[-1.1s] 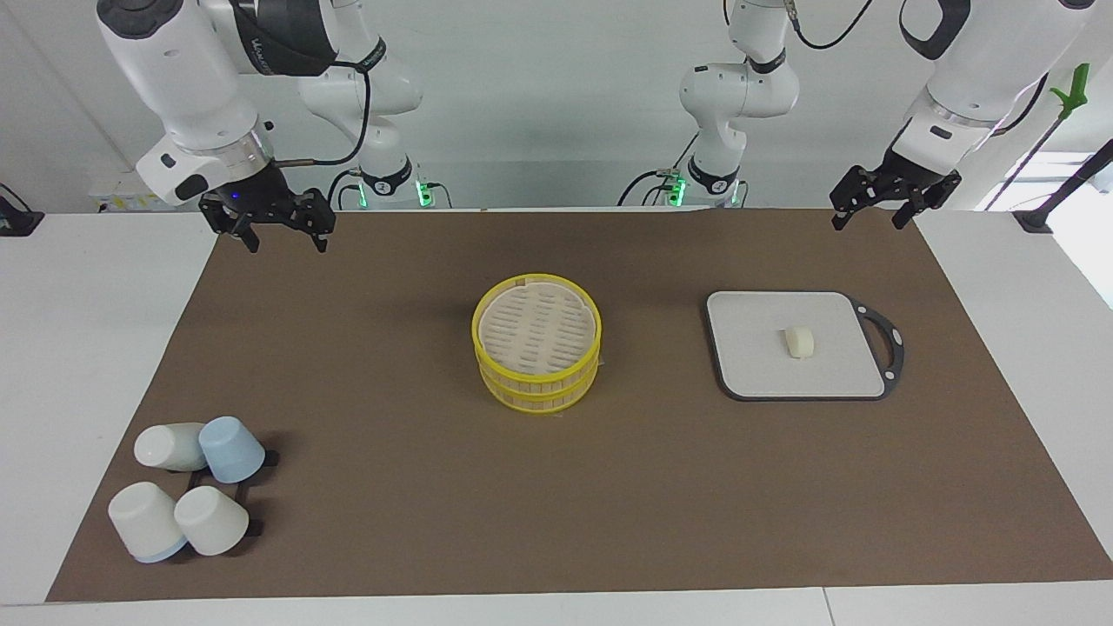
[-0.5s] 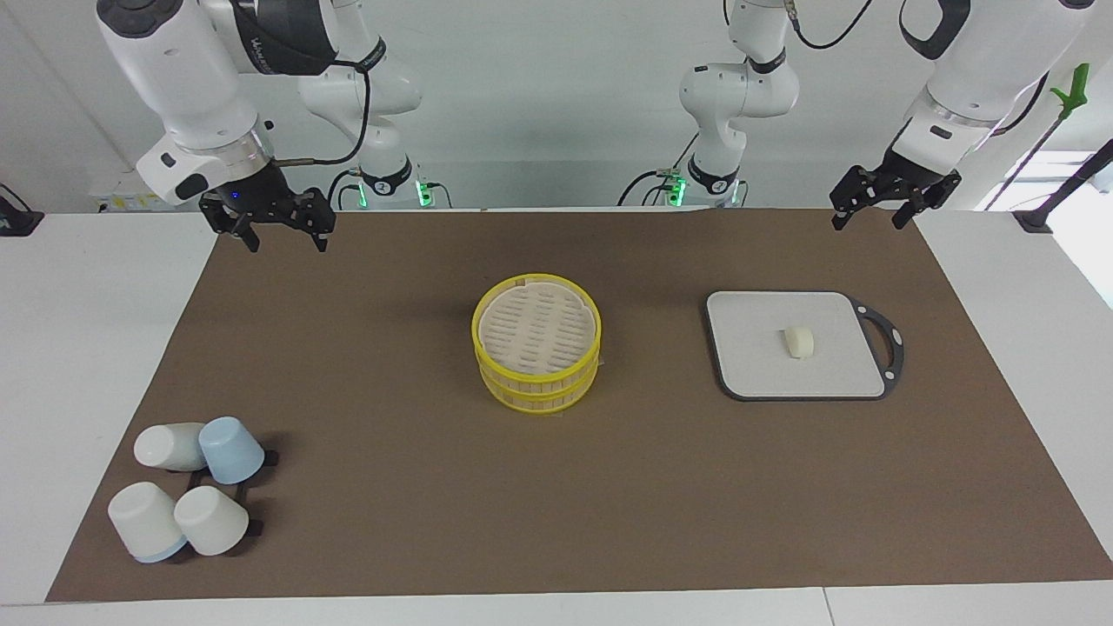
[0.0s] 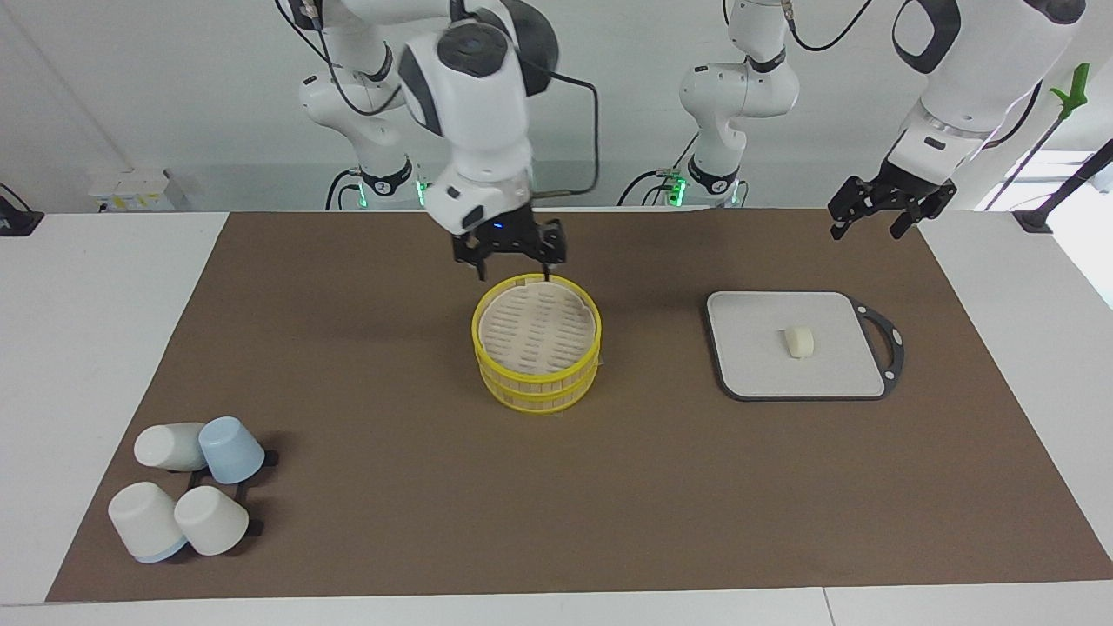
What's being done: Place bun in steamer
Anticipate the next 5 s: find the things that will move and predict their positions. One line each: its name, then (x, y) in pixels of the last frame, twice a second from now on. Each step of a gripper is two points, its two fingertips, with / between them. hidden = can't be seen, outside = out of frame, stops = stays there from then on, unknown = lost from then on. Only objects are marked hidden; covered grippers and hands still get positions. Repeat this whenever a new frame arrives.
yellow-rimmed woven steamer lid: (537, 330) (537, 330) (538, 330) (537, 329) (477, 324) (369, 327) (335, 329) (331, 327) (334, 328) (449, 336) (535, 332)
small white bun: (798, 343) (798, 343) (799, 343) (800, 344) (797, 337) (719, 331) (606, 345) (554, 355) (553, 355) (553, 355) hidden
robot's left gripper: (838, 238)/(893, 237) (785, 306)/(830, 305) (775, 335)/(818, 333) (788, 341)/(802, 340) (802, 333)/(817, 333) (708, 324)/(725, 321) (555, 348)/(571, 345) (540, 357)/(562, 353) (538, 349)/(583, 338) (721, 286)/(771, 275) (850, 251)/(903, 246)
robot's right gripper: (492, 281)/(551, 282) (583, 323)/(634, 324) (586, 329)/(624, 328) (596, 326)/(602, 326) (564, 314)/(569, 314) (425, 322)/(431, 322) (418, 321)/(424, 320) (406, 318)/(411, 317) (406, 317)/(412, 317) (525, 317)/(531, 316) (588, 331)/(593, 330)

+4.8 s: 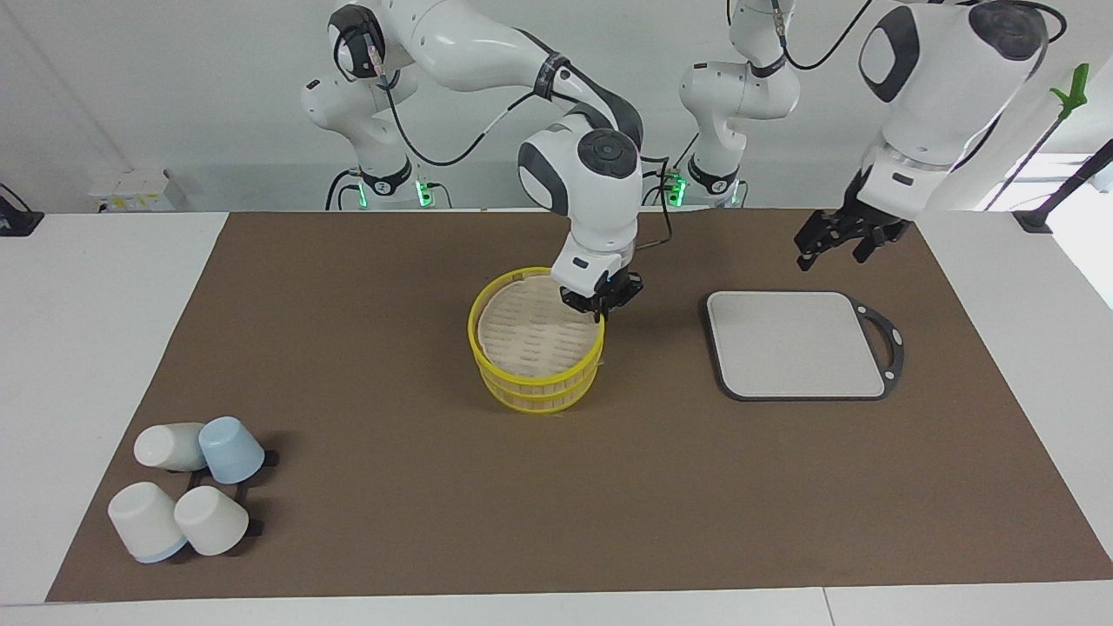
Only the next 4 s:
robot's left gripper: (806, 267)/(857, 259) (853, 243)/(907, 239) (851, 231)/(907, 226) stops
robot's right gripper: (596, 320)/(601, 319) (593, 332)/(598, 331) (596, 325)/(600, 324) (588, 323)/(605, 320) (513, 312)/(569, 310) (315, 266)/(378, 269) (275, 257)/(336, 255) (259, 265)/(321, 264) (244, 264)/(305, 266)

